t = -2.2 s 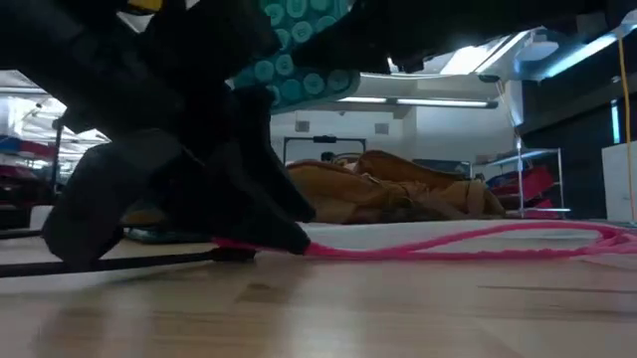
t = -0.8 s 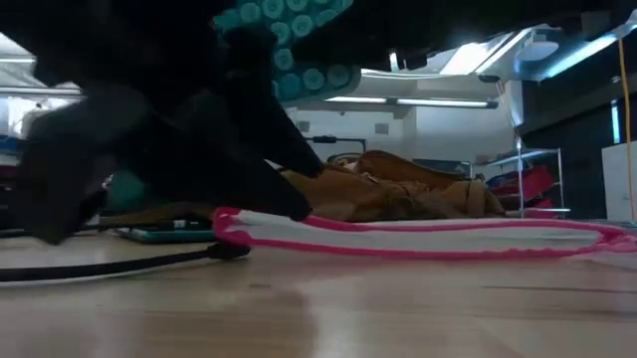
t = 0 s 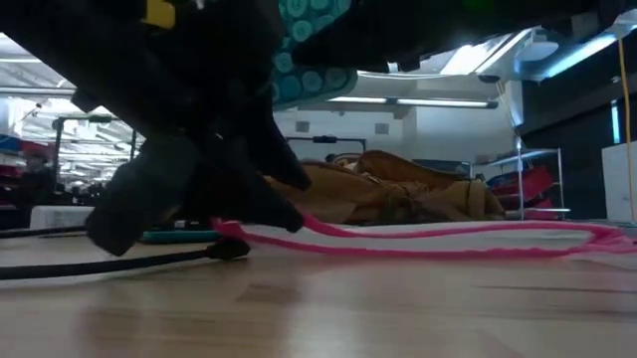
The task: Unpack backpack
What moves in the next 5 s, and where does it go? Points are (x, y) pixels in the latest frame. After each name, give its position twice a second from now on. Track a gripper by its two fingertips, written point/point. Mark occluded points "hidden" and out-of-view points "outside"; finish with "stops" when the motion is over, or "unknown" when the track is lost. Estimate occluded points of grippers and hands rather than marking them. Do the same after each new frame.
white mesh pouch with pink trim: (418, 238) (407, 230) (391, 213) (386, 190) (388, 174) (394, 151) (403, 122) (401, 106) (385, 108) (378, 109) (374, 106)
teal calculator: (285, 25) (287, 25) (315, 9) hidden (398, 5) (394, 9) (387, 16) (377, 25) (360, 37) (349, 47) (341, 66)
left gripper: (298, 226)/(308, 185) (280, 227)/(282, 200) (277, 180)/(270, 162) (273, 116)/(267, 101) (274, 79)/(267, 65) outside outside outside outside outside outside
right gripper: (293, 57)/(301, 52) (294, 60)/(302, 55) outside outside outside outside outside (397, 63)/(405, 60) (387, 78)/(395, 72) (377, 84)/(385, 79) (364, 99)/(372, 92)

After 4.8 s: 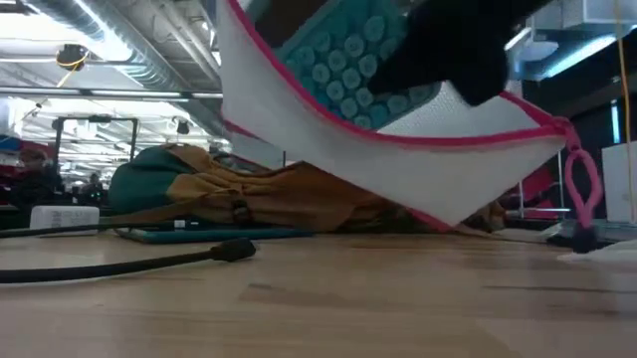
white mesh pouch with pink trim: (378, 107) (368, 103) (351, 101) (357, 111) (370, 123) (376, 130) (388, 151) (384, 160) (382, 168) (379, 176) (378, 177)
teal calculator: (341, 54) (340, 85) (340, 104) (340, 129) (346, 159) (355, 189) (357, 223) (358, 226) stops
left gripper: outside outside outside (299, 9)/(291, 0) (293, 16)/(285, 6) (283, 28)/(276, 17) (261, 60)/(256, 48) (253, 73)/(250, 62) (248, 80)/(245, 69) stops
right gripper: (368, 87)/(377, 83) (357, 115)/(365, 107) (349, 118)/(360, 113) (362, 115)/(383, 112) (378, 102)/(408, 94) (387, 85)/(424, 70) (430, 12)/(452, 0) outside outside (567, 237)/(603, 221) (563, 230)/(597, 227)

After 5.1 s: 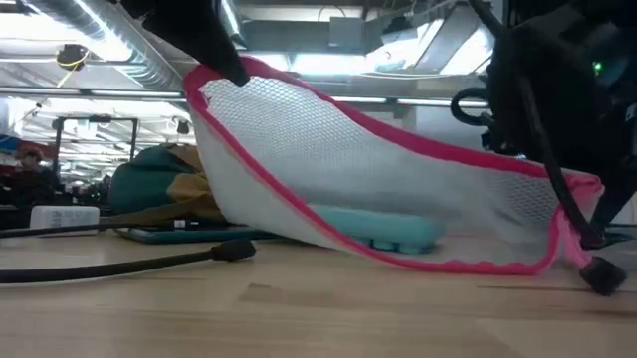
white mesh pouch with pink trim: (378, 177) (378, 173) (380, 169) (380, 169) (380, 169) (380, 169) (378, 169) (363, 167) (345, 167) (376, 170) (376, 170)
dark plastic packet: (602, 234) (592, 223) (552, 139) (518, 40) (448, 37) (395, 143) (349, 137) (375, 183) (380, 213) (380, 224) (380, 224)
right gripper: (562, 229)/(595, 229) (591, 215)/(603, 213) (493, 82)/(502, 80) outside outside (328, 60)/(337, 60) (322, 68)/(333, 71) (329, 134)/(360, 142) (324, 167)/(390, 174) (320, 36)/(358, 20) (483, 89)/(494, 84)

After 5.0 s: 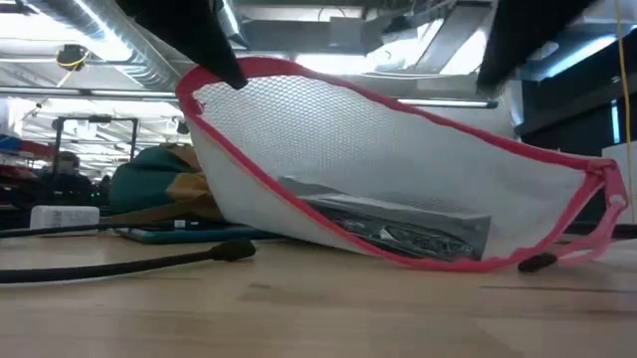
white mesh pouch with pink trim: (376, 170) (341, 175) (313, 179) (308, 177) (306, 178) stops
teal calculator: (356, 227) (338, 225) (322, 224) (318, 224) stops
dark plastic packet: (380, 224) (356, 220) (336, 218) (333, 218) (330, 218) (327, 218) (327, 218) stops
flat teal phone: (213, 234) (205, 234) (198, 234) (192, 234) stops
left gripper: (242, 87)/(240, 76) (224, 96)/(223, 84) (208, 102)/(208, 91) (202, 100)/(203, 89) (199, 97)/(202, 87) (197, 94)/(202, 84) (195, 93)/(200, 84) (192, 93)/(198, 85) stops
right gripper: (483, 89)/(494, 84) (510, 162)/(528, 164) (525, 219)/(546, 225) (493, 212)/(508, 211) outside outside (381, 56)/(402, 59) (412, 141)/(438, 137) outside outside (635, 218)/(635, 211)

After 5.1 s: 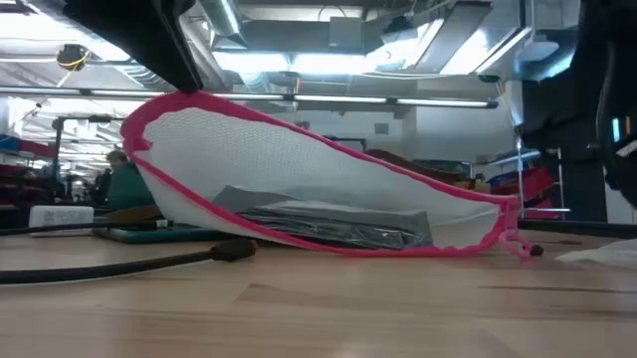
white mesh pouch with pink trim: (304, 182) (301, 192) (299, 201) (299, 201) (299, 201) (299, 201) (299, 201) (299, 202) (299, 202) (301, 204) (309, 203)
dark plastic packet: (322, 219) (320, 221) (317, 223) (317, 223) (317, 223) (317, 223) (317, 223) (317, 223) (317, 223) (311, 224) (305, 226)
lavender snack packet: hidden hidden hidden hidden hidden (633, 173) (573, 147) (459, 98) (455, 105) (435, 92) (411, 89)
left gripper: (190, 92)/(198, 86) (193, 91)/(201, 84) (196, 89)/(203, 83) (196, 89)/(203, 83) (196, 89)/(203, 83) (198, 89)/(205, 82) (193, 109)/(205, 101) (182, 146)/(202, 136) (198, 142)/(224, 130) (209, 168)/(235, 148) (227, 187)/(244, 170)
right gripper: (635, 218)/(635, 211) (627, 196)/(635, 187) (620, 181)/(635, 171) (627, 197)/(635, 189) (634, 213)/(635, 207) (635, 187)/(635, 182) (578, 141)/(582, 134) (467, 100)/(480, 93) (461, 107)/(475, 99) (440, 91)/(454, 84) (414, 85)/(429, 80)

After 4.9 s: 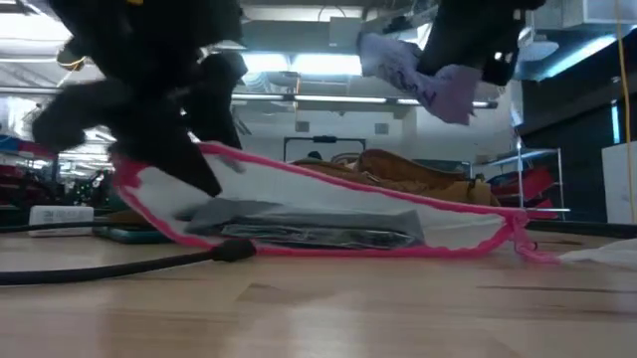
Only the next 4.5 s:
white mesh pouch with pink trim: (304, 206) (330, 194) (338, 183) (317, 177) (304, 174) (306, 175) (310, 176) stops
dark plastic packet: (306, 226) (329, 224) (363, 217) (352, 209) (333, 208) (339, 212) (350, 217) (357, 220) (350, 219) (350, 219)
lavender snack packet: (418, 78) (419, 145) (388, 185) (345, 183) (346, 188) (349, 203) (340, 219) (330, 232) (311, 231) (311, 231)
left gripper: (217, 193)/(241, 167) (260, 163)/(261, 147) (279, 129)/(269, 109) (276, 116)/(273, 98) (271, 117)/(275, 100) (266, 120)/(269, 103) (260, 124)/(263, 108) (254, 127)/(260, 113) (252, 127)/(269, 116) (252, 127)/(269, 116)
right gripper: (421, 74)/(436, 68) (424, 146)/(439, 138) (391, 191)/(407, 179) (345, 191)/(363, 180) (339, 187)/(371, 178) (382, 168)/(419, 159) (457, 136)/(483, 128) (529, 108)/(547, 102) (589, 128)/(605, 124) (635, 249)/(635, 237)

